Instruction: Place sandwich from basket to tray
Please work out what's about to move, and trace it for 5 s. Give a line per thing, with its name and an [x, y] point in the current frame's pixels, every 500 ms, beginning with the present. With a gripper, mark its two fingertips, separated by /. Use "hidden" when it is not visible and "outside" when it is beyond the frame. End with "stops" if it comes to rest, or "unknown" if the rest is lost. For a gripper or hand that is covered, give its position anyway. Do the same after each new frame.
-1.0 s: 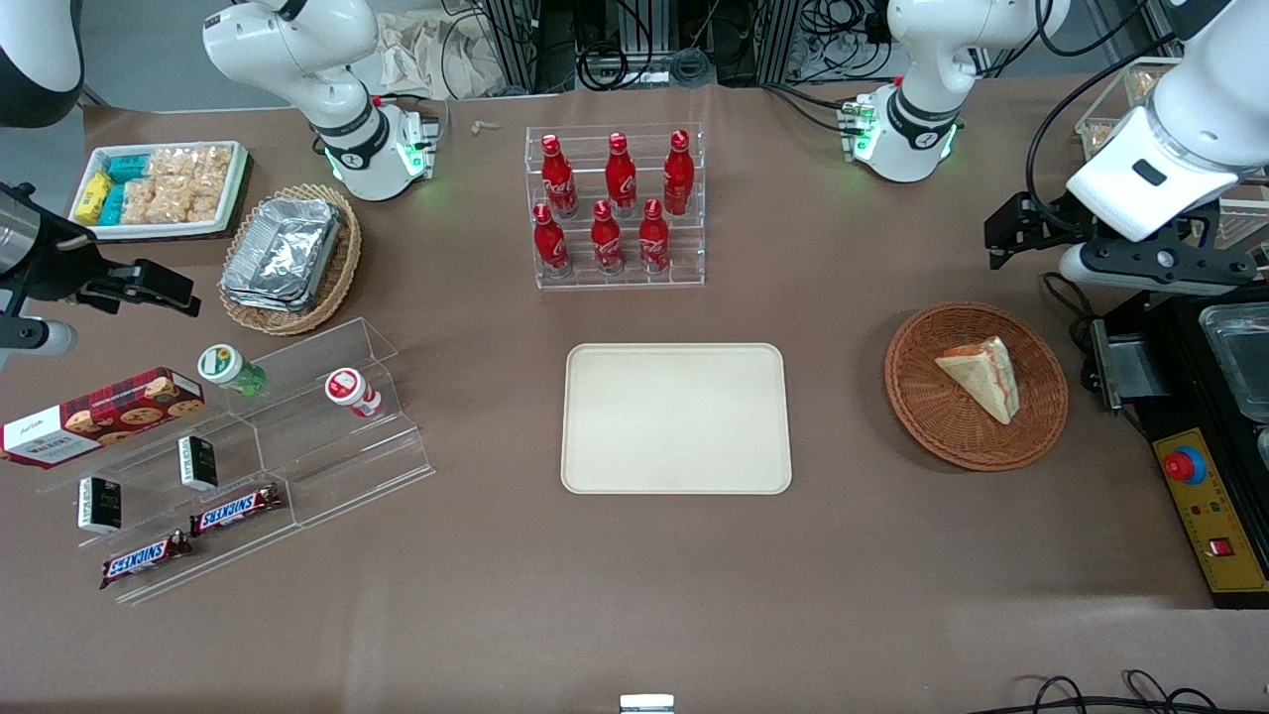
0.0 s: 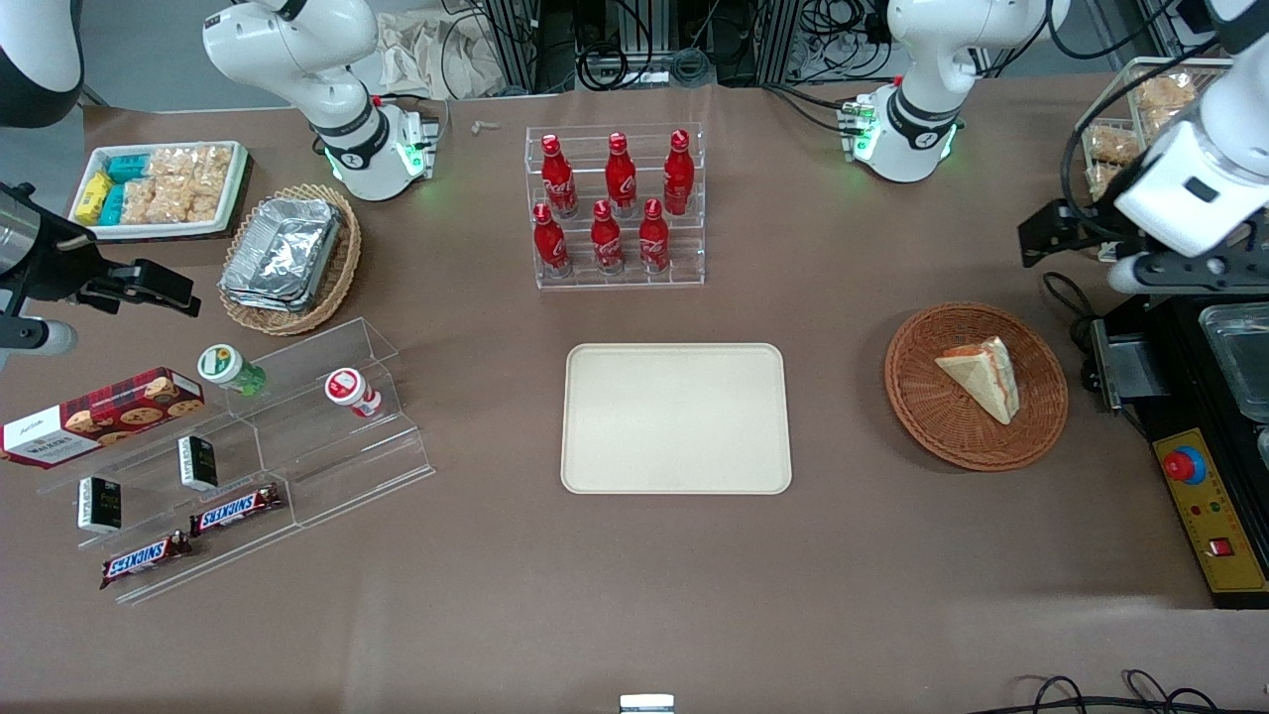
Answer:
triangular sandwich: [981, 377] [981, 377] [981, 377] [981, 377] [981, 377] [981, 377] [981, 377] [981, 377] [981, 377] [962, 375] [933, 372]
gripper: [1025, 260]/[1109, 259] [1104, 274]/[1178, 249] [1101, 300]/[1155, 258] [1022, 351]/[1057, 305] [996, 364]/[1032, 322] [993, 370]/[1030, 330] [993, 374]/[1029, 336] [984, 375]/[1020, 337] [975, 380]/[1003, 349] [983, 380]/[997, 367] [950, 361]/[962, 356]

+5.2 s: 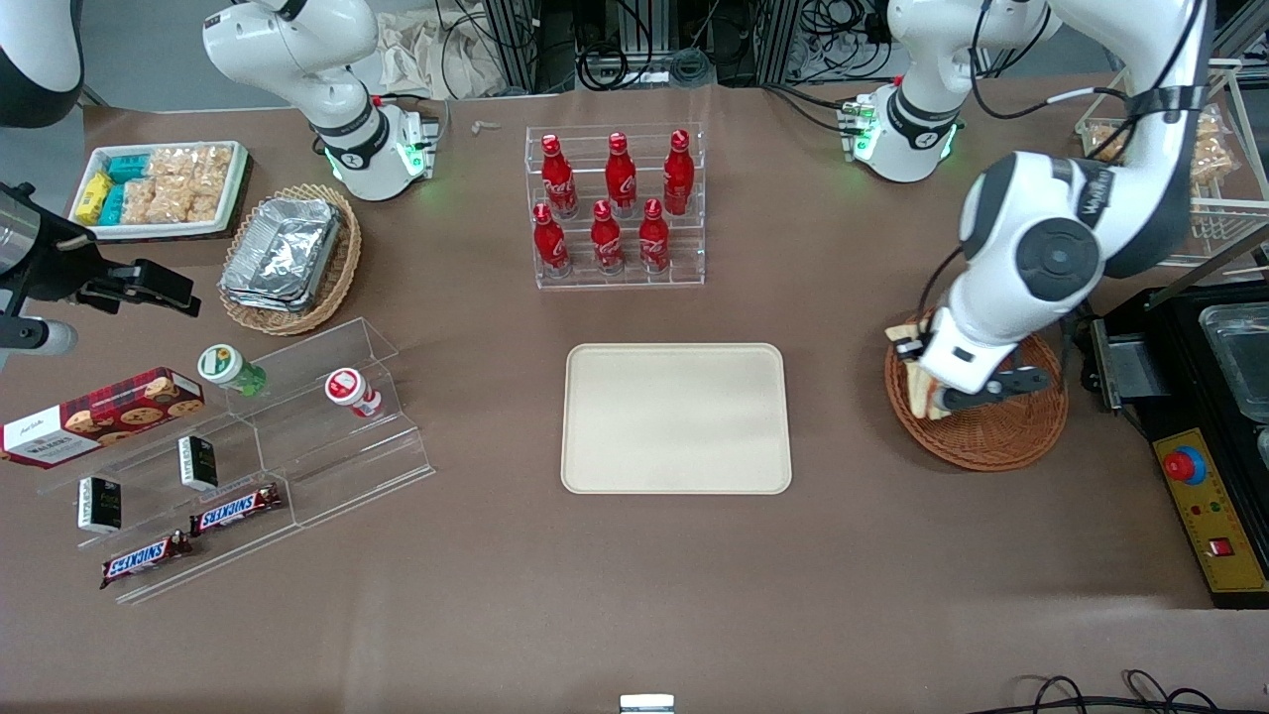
triangular sandwich: [922, 371] [864, 389] [805, 408] [765, 422] stops
gripper: [918, 357]/[931, 353] [837, 353]/[850, 353] [782, 389]/[794, 388] [764, 411]/[775, 411] [763, 413]/[780, 413] [745, 423]/[798, 422] [775, 418]/[836, 414] [848, 386]/[917, 379] [989, 330]/[1066, 326] [1064, 284]/[1145, 279] [1058, 281]/[1139, 277]

